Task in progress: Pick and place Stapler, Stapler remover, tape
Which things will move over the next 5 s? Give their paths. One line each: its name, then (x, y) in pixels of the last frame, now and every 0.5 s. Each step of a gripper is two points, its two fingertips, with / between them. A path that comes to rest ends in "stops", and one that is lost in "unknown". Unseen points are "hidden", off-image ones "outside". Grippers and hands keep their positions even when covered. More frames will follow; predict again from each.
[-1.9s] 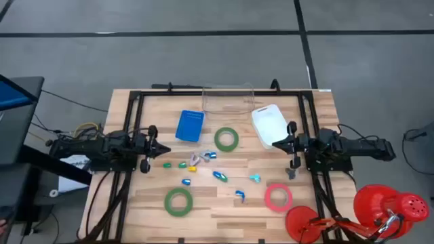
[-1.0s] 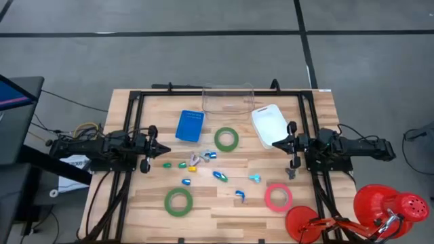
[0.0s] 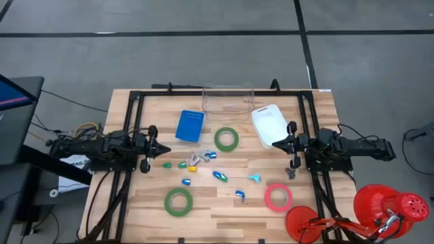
robot's left gripper: (171, 150)/(170, 150) (171, 150)/(170, 150) (171, 150)/(170, 150) (171, 150)/(170, 150) (171, 150)/(170, 150) (171, 150)/(170, 150) (170, 149)/(170, 149) (165, 147)/(165, 147) (165, 141)/(165, 141) (171, 134)/(171, 134) (165, 129)/(165, 129)

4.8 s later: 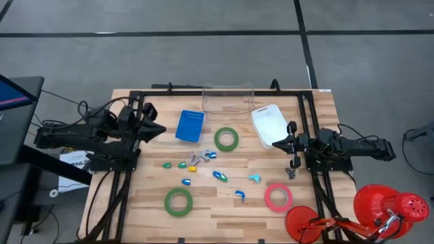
robot's left gripper: (166, 129)/(166, 129) (166, 131)/(166, 131) (172, 140)/(172, 140) (166, 143)/(166, 143) (167, 146)/(167, 146) (166, 147)/(167, 148) (168, 150)/(170, 158) (166, 161)/(169, 171) (168, 159)/(168, 170) (168, 159)/(168, 172) (164, 155)/(167, 169)

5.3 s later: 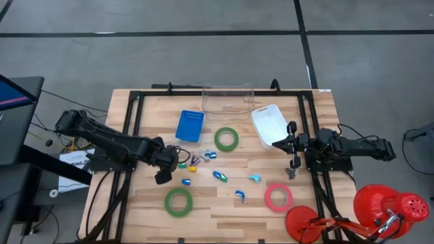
robot's left gripper: (165, 156)/(168, 170) (165, 158)/(168, 171) (163, 159)/(166, 170) (164, 161)/(166, 168) (165, 163)/(166, 167) (166, 164)/(166, 167) (170, 165)/(171, 169) (179, 161)/(181, 165) (187, 145)/(189, 148) (185, 122)/(188, 125) (183, 115)/(186, 117)

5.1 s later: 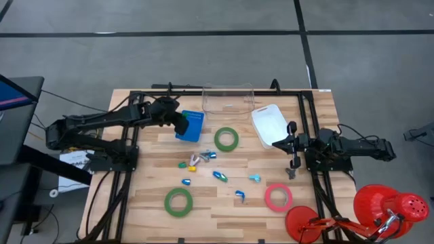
small green staple remover: (184, 116) (184, 119) (187, 119) (187, 119) hidden hidden hidden (184, 132) stops
robot's left gripper: (183, 115)/(186, 117) (182, 120)/(185, 122) (186, 119)/(189, 121) (187, 120)/(189, 122) (186, 119)/(190, 122) (187, 119)/(193, 124) (193, 127)/(194, 134) (194, 140)/(194, 147) (194, 148)/(193, 157) (188, 152)/(187, 161) (186, 155)/(187, 164)

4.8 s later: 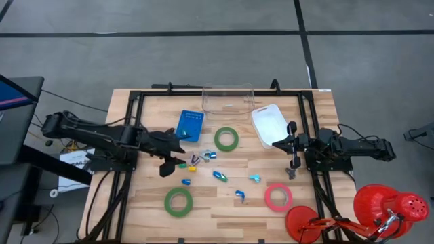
robot's left gripper: (185, 154)/(186, 162) (187, 157)/(188, 166) (181, 158)/(183, 166) (180, 161)/(182, 169) (180, 158)/(183, 170) (179, 159)/(180, 171) (180, 160)/(182, 171) (181, 161)/(182, 170) (182, 163)/(183, 169) stops

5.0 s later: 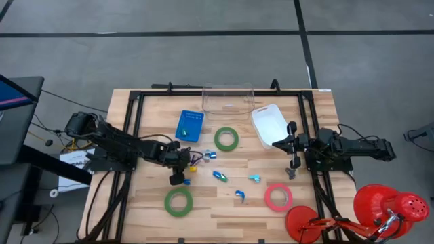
small green staple remover: hidden (191, 160) (191, 146) (188, 135) (185, 123) (186, 122) (188, 125) (190, 129) stops
robot's left gripper: (185, 164)/(186, 168) (191, 159)/(191, 163) (191, 145)/(192, 149) (189, 132)/(191, 136) (185, 121)/(187, 124) (185, 120)/(187, 124) (186, 125)/(188, 128) (188, 125)/(191, 129) (190, 128)/(194, 136) (194, 136)/(196, 145) (195, 148)/(196, 157)

